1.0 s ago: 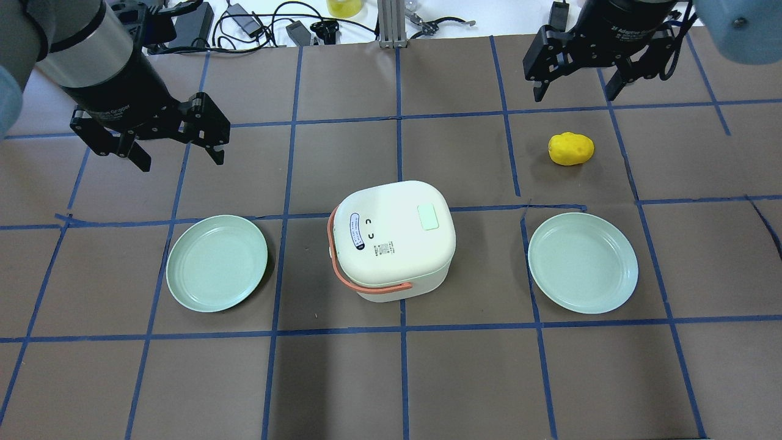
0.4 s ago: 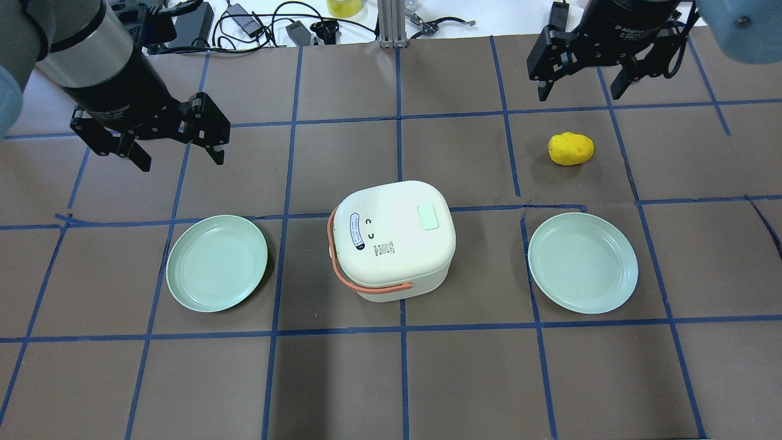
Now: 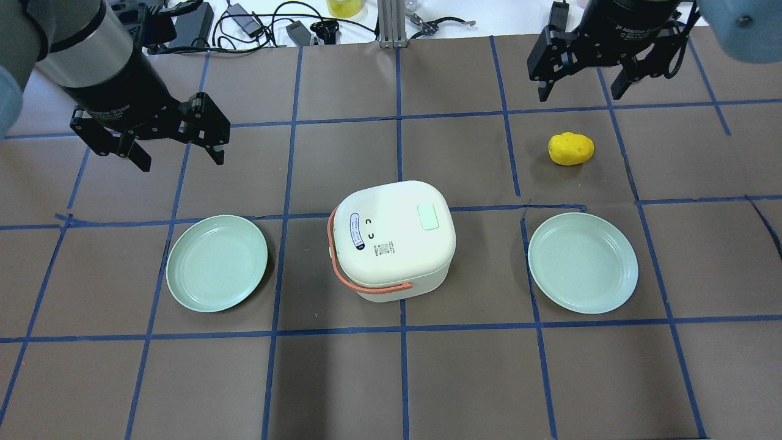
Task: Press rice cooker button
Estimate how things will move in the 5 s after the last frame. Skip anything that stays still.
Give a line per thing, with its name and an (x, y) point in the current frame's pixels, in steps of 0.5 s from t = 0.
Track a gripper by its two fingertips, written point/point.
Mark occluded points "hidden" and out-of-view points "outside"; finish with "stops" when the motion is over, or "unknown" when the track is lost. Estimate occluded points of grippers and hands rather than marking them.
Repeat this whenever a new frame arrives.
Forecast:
white rice cooker lid: (393, 231) (393, 231) (393, 231) (393, 231) (393, 231) (393, 231) (393, 231) (393, 231) (393, 231) (393, 231) (372, 216)
robot's right gripper: (544, 96)/(612, 94) (544, 96)/(612, 95) (546, 100)/(604, 98) (533, 117)/(549, 116) (485, 161)/(485, 161) (442, 202)/(442, 201) (432, 210)/(432, 210) (431, 213)/(431, 213) (428, 217)/(428, 217) (434, 211)/(435, 211) (455, 157)/(503, 149)

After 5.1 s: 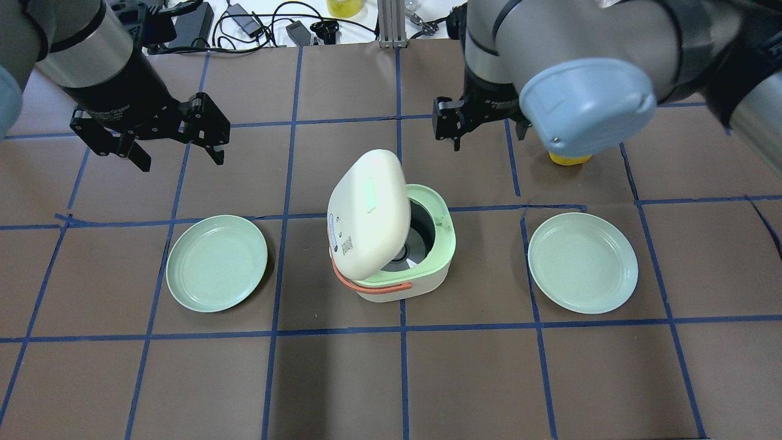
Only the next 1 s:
white rice cooker lid: (369, 214) (334, 215) (334, 215)
robot's right gripper: (461, 145)/(516, 136) (508, 91)/(573, 85) (522, 81)/(587, 77)

